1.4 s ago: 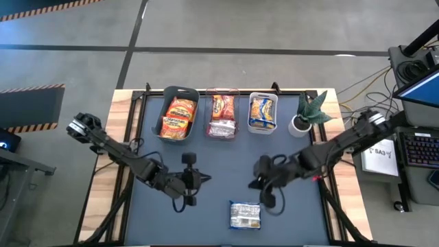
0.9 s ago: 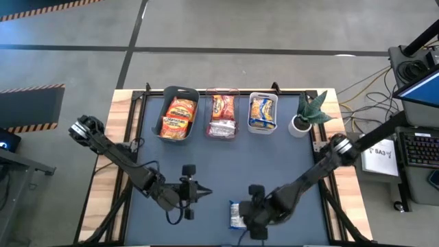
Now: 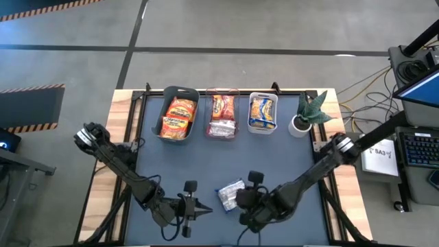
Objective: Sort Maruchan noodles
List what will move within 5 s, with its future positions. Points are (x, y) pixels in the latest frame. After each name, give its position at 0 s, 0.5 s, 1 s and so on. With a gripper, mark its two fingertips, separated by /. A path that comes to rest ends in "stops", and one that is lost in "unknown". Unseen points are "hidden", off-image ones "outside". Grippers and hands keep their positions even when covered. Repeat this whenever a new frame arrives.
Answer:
blue Maruchan noodle packet: (233, 196) (233, 195) (233, 194) (233, 195) (233, 196) (233, 196) (232, 196) (231, 195) (232, 195) (238, 174) (249, 139)
robot's left gripper: (213, 210)/(213, 210) (216, 207)/(216, 207) (226, 201)/(226, 201) (225, 196)/(225, 196) (223, 197)/(223, 197) (223, 197)/(223, 197) (222, 197)/(222, 197) (222, 196)/(222, 196) (222, 196)/(222, 196) (218, 185)/(218, 185) (206, 165)/(206, 165)
robot's right gripper: (237, 193)/(237, 193) (249, 200)/(249, 200) (240, 179)/(240, 179) (243, 194)/(246, 187) (246, 196)/(251, 186) (238, 198)/(242, 191) (234, 198)/(237, 192) (234, 196)/(236, 190) (235, 194)/(235, 192) (234, 191)/(234, 189) (241, 147)/(242, 145)

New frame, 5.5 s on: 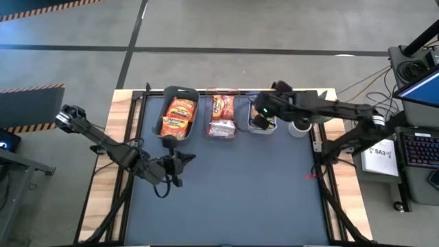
robot's right gripper: (262, 103)/(264, 101) (262, 97)/(262, 95) (262, 98)/(262, 94) (262, 99)/(262, 96) (260, 103)/(261, 97) (256, 104)/(259, 96) (253, 101)/(255, 98) (248, 96)/(248, 96) (248, 108)/(248, 108) (244, 106)/(244, 106) (248, 108)/(248, 108)

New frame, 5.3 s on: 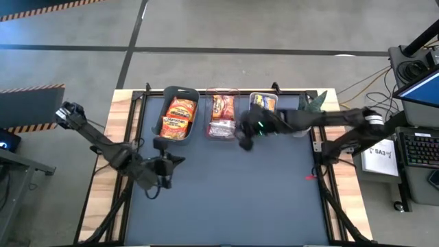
robot's left gripper: (186, 158)/(186, 158) (177, 166)/(177, 166) (188, 150)/(188, 150) (186, 147)/(186, 147) (173, 139)/(173, 139) (172, 138)/(172, 138) (174, 140)/(174, 140) stops
robot's right gripper: (237, 125)/(237, 125) (249, 149)/(249, 149) (252, 148)/(252, 148) (270, 144)/(270, 144) (285, 142)/(285, 142) (283, 142)/(283, 142) (280, 146)/(280, 146) (276, 146)/(276, 146) stops

